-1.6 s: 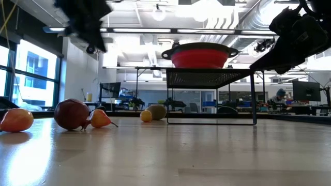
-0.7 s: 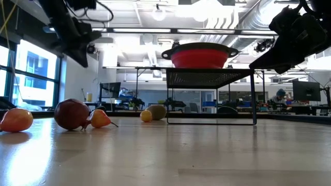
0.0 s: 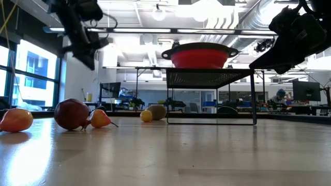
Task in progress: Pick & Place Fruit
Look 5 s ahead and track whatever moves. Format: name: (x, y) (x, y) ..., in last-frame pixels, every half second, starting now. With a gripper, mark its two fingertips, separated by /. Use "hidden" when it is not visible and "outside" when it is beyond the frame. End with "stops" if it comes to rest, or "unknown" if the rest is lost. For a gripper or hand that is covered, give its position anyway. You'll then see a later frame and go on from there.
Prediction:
robot's left gripper: (90, 61)/(90, 61) (95, 62)/(95, 62) (86, 77)/(86, 77) (76, 78)/(76, 78) (82, 79)/(83, 80) (76, 86)/(85, 89) (82, 86)/(82, 86) (80, 87)/(80, 87) (83, 86)/(83, 86) (89, 87)/(89, 87) (84, 87)/(84, 87)

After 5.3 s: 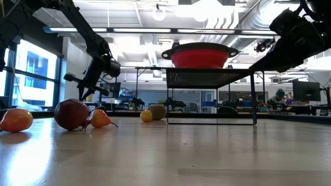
brown kiwi: hidden hidden hidden hidden hidden hidden hidden hidden hidden (97, 111) (104, 111)
robot's left gripper: (78, 90)/(78, 90) (78, 95)/(78, 95) (84, 104)/(84, 104) (70, 84)/(70, 84) (66, 86)/(66, 86) (60, 93)/(60, 93) (72, 95)/(72, 95) (81, 85)/(81, 85) (81, 90)/(81, 90) (91, 100)/(91, 100) (95, 102)/(95, 102)

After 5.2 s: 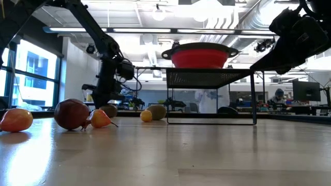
brown kiwi: (108, 112) (113, 111) (115, 111) (115, 111) (115, 111) (115, 111) (115, 111) (115, 111) (116, 111) stops
robot's left gripper: (97, 102)/(97, 102) (101, 102)/(101, 102) (100, 87)/(100, 87) (115, 71)/(115, 71) (114, 71)/(116, 71) (117, 71)/(120, 69) (112, 84)/(112, 82) (114, 86)/(113, 89) (111, 98)/(110, 101) (119, 97)/(119, 99) (117, 103)/(118, 105)
robot's right gripper: (250, 68)/(250, 68) (250, 68)/(250, 68) (251, 68)/(251, 68) (248, 62)/(248, 62) stops

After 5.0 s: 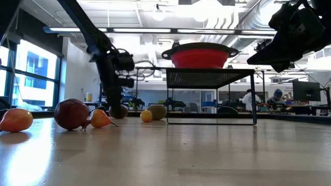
brown kiwi: (118, 112) (118, 112) (118, 112) (118, 112) (121, 112) (121, 111) (128, 88) (141, 50) (158, 14) (181, 7) hidden
robot's left gripper: (117, 102)/(119, 103) (115, 108)/(117, 109) (116, 108)/(118, 109) (116, 108)/(118, 109) (118, 108)/(121, 108) (118, 107)/(125, 107) (122, 90)/(130, 88) (137, 51)/(144, 44) (162, 2)/outside outside (195, 25)/(204, 19)

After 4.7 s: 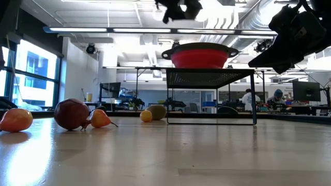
robot's left gripper: (192, 2)/outside (194, 35)/(203, 31) (193, 42)/(203, 39) (196, 50)/(206, 47) (198, 46)/(209, 42) (199, 40)/(211, 36) (190, 20)/(201, 14) (170, 5)/outside outside outside outside

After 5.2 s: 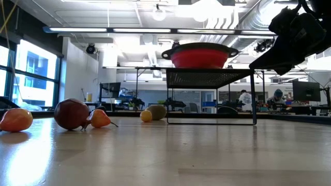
robot's left gripper: outside outside outside (186, 6)/(186, 5) (156, 1)/(156, 0) outside outside outside outside outside (121, 0)/(121, 0)

